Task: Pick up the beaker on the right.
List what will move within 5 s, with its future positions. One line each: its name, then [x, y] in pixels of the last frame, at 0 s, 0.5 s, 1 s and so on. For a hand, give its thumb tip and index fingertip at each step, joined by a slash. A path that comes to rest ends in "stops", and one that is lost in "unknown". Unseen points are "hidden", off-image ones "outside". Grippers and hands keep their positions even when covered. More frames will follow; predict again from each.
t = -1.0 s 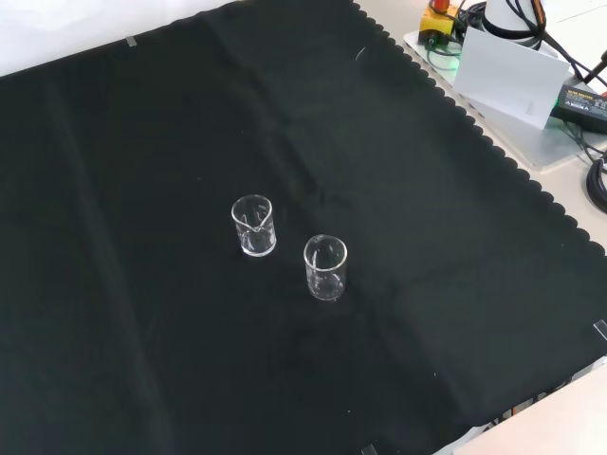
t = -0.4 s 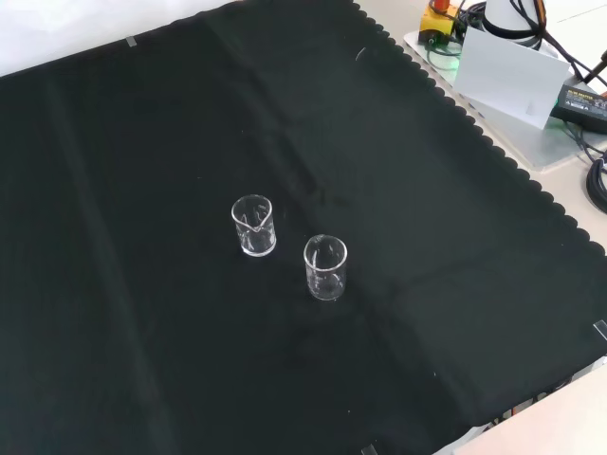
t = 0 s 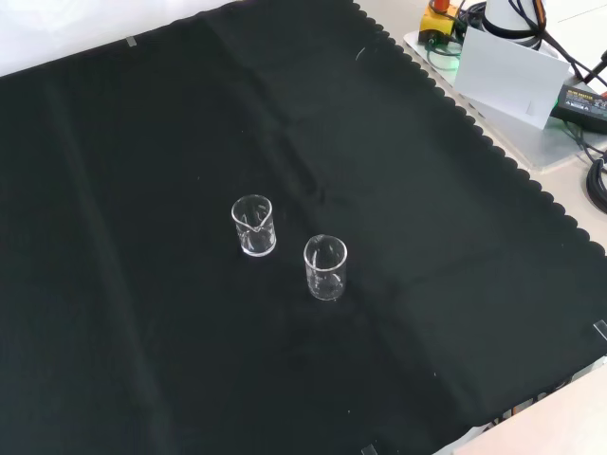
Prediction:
white and black robot hand: outside outside outside outside [286, 68]/[224, 53] [282, 90]/[218, 79] [275, 115]/[208, 109] [278, 149]/[209, 153] [281, 167]/[212, 177] [283, 177]/[214, 191] [285, 185]/[215, 200]

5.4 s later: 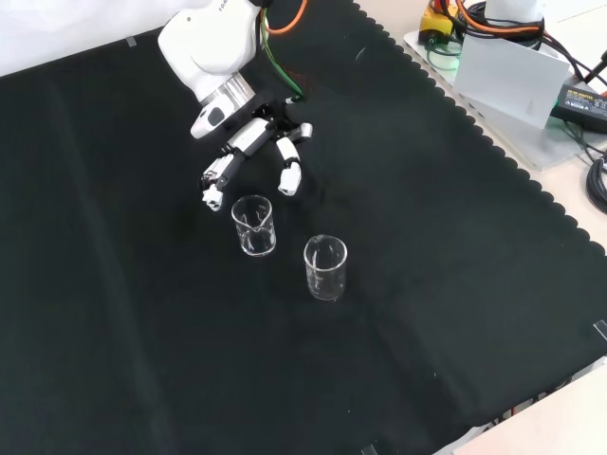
white and black robot hand: [285, 191]/[215, 208] [284, 200]/[218, 217] [284, 209]/[220, 227] [284, 213]/[222, 234] [283, 213]/[223, 236] [281, 212]/[222, 236] [280, 213]/[222, 236] [281, 218]/[223, 239] [283, 225]/[226, 243] [286, 229]/[236, 245] [284, 225]/[241, 237]

